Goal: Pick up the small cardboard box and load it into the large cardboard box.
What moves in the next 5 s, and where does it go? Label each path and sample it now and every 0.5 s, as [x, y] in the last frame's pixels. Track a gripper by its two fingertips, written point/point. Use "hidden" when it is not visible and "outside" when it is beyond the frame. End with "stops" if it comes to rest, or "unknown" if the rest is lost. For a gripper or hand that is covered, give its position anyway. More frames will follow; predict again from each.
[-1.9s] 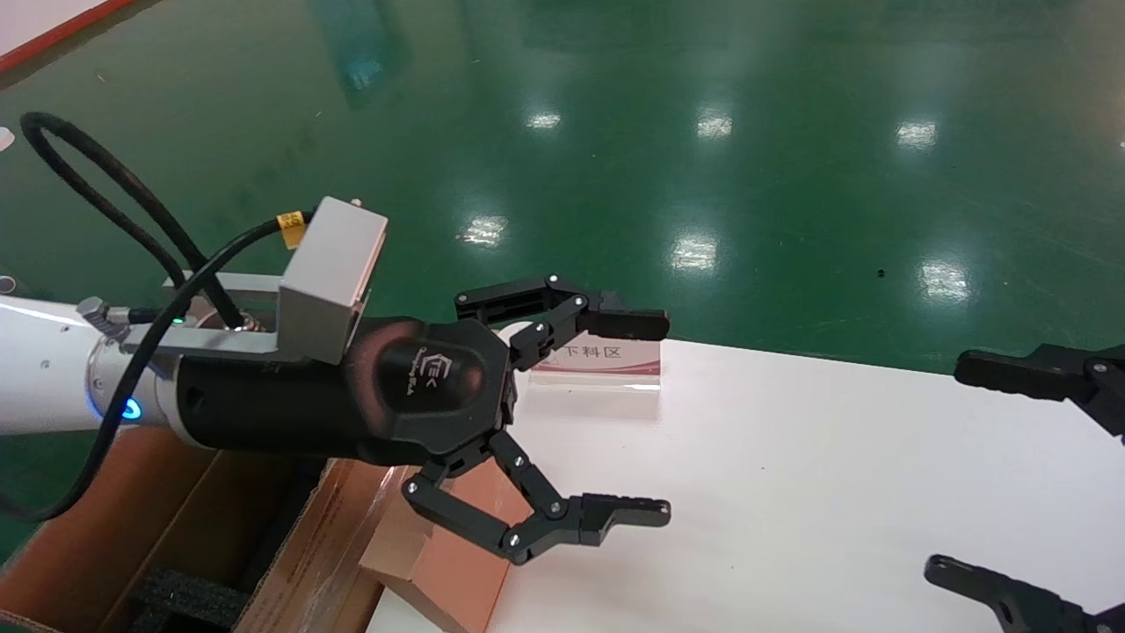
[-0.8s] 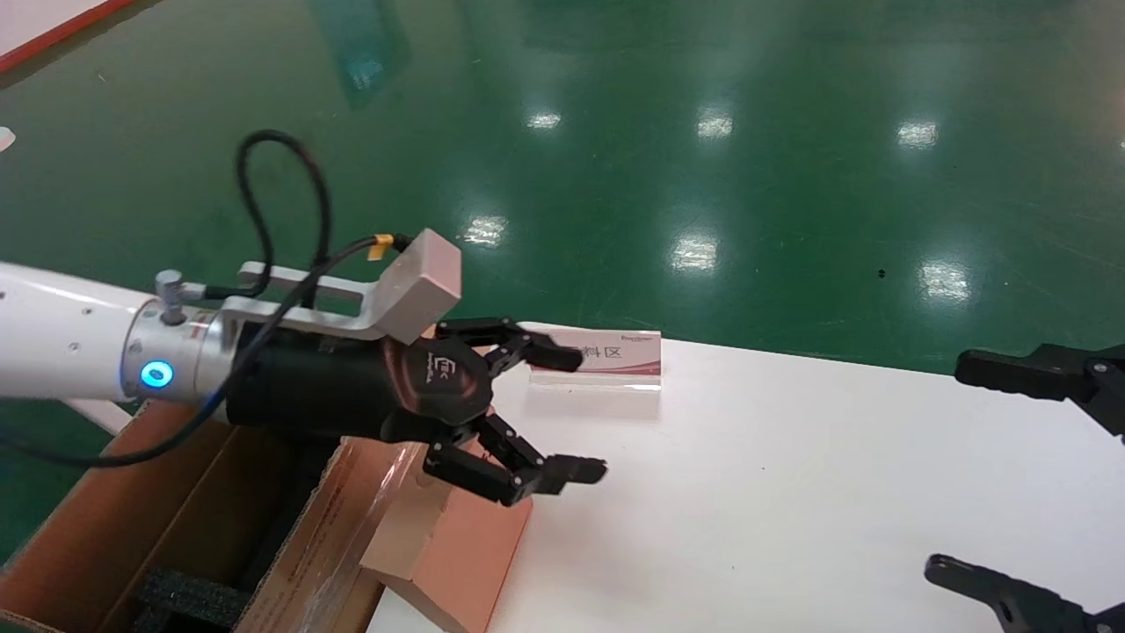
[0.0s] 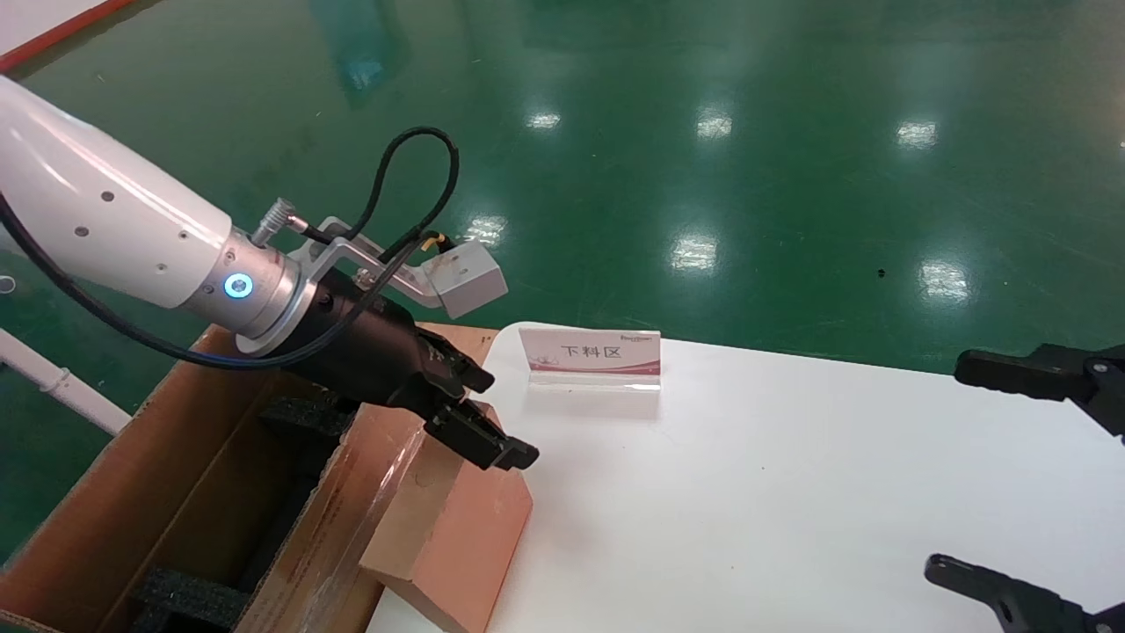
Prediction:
small cardboard box: [447, 519] [447, 519] [441, 517] [434, 515] [434, 515] [431, 513] [427, 512] [408, 271] [211, 292] [147, 428] [143, 465]
robot's left gripper: [534, 438]/[504, 373] [492, 467]/[461, 403] [458, 507]/[426, 442] [444, 524]/[412, 459] [444, 523]/[412, 459] [443, 518]/[418, 466] [437, 469]/[423, 443] [388, 284]/[376, 268] [246, 297]/[232, 282] [172, 413]/[159, 400] [169, 444]/[156, 433]
robot's right gripper: outside/[1117, 426] outside/[1117, 426] outside/[1117, 426] outside/[1118, 426] outside/[1115, 427] [1088, 618]/[1092, 440] [1056, 555]/[1060, 473] [1049, 521]/[1050, 499] [1049, 515]/[1050, 504] [1049, 516]/[1050, 504] [1051, 536]/[1054, 487]

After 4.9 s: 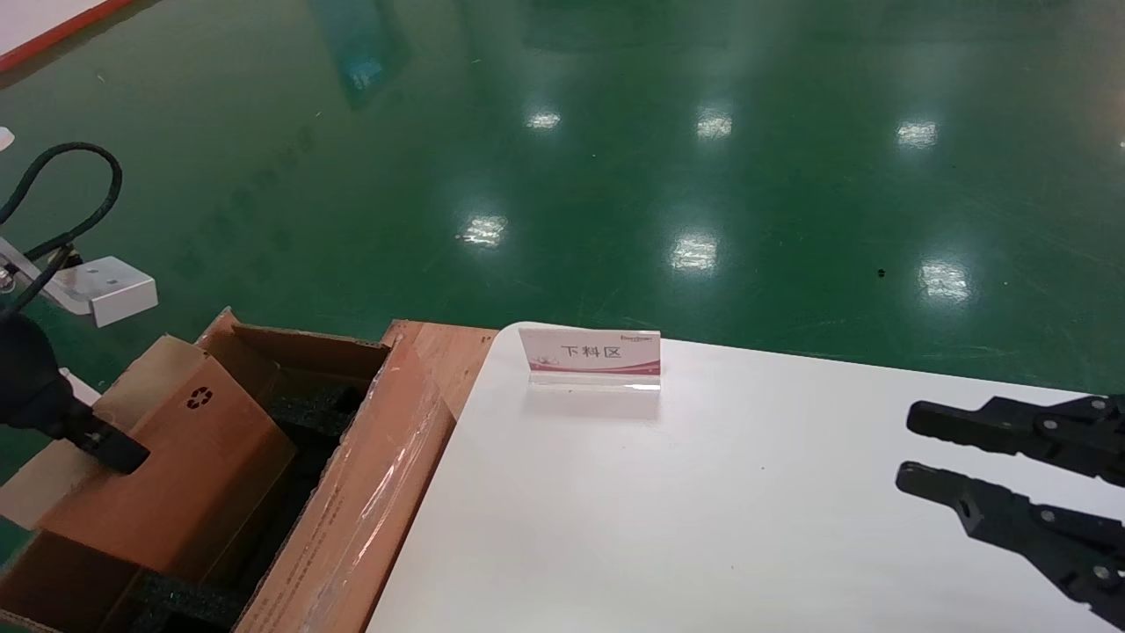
small cardboard box: [142, 461] [144, 482] [119, 478] [129, 462] [135, 454] [140, 463] [152, 476] [156, 488] [185, 491] [218, 497] [239, 519]
large open cardboard box: [225, 506] [225, 506] [225, 506] [225, 506] [219, 506] [205, 504] [200, 503] [204, 504] [213, 506] [220, 506] [223, 506]
robot's left gripper: [169, 441]/[155, 429] [162, 461]/[148, 451] [144, 458]/[129, 449] [151, 439]/[139, 431] [148, 429]/[138, 422] [158, 437]/[148, 431] [164, 449]/[154, 443] [171, 463]/[162, 457] [173, 466]/[158, 456] [197, 453]/[164, 429] [318, 344]/[279, 301]
robot's right gripper: [1050, 528]/[1052, 493] [1065, 578]/[1070, 459] outside/[1102, 433] outside/[1118, 425] stops

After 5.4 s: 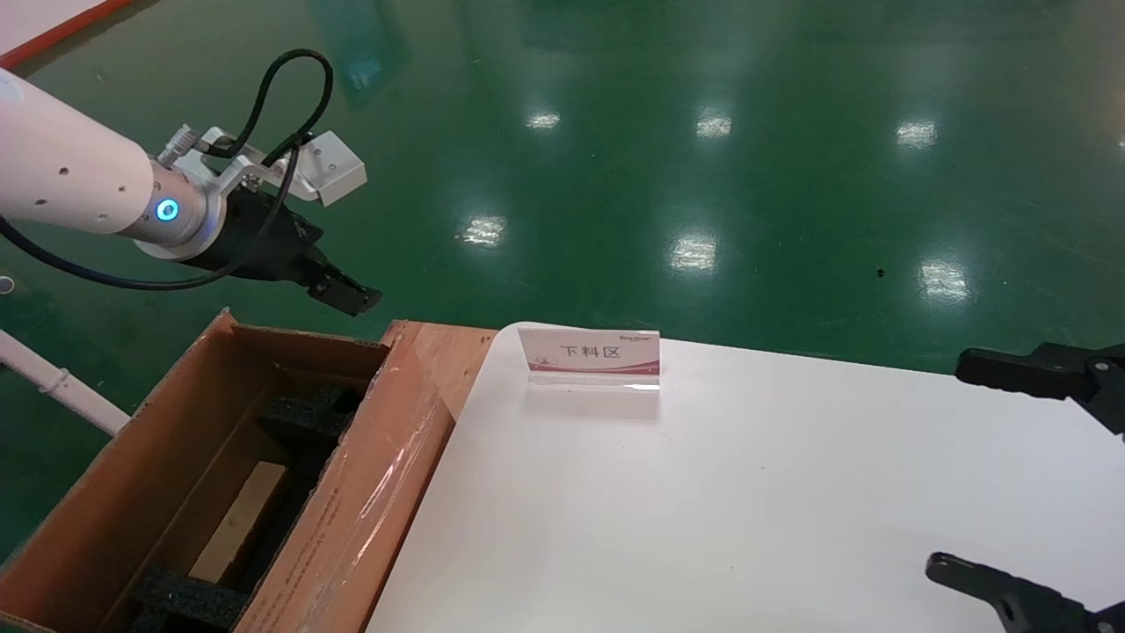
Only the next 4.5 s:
robot's left gripper: [391, 296]/[350, 245] [496, 358]/[465, 301] [609, 438]/[584, 364] [689, 489]/[671, 383] [677, 486]/[668, 338] [658, 480]/[652, 322] [655, 479]/[649, 321] stops

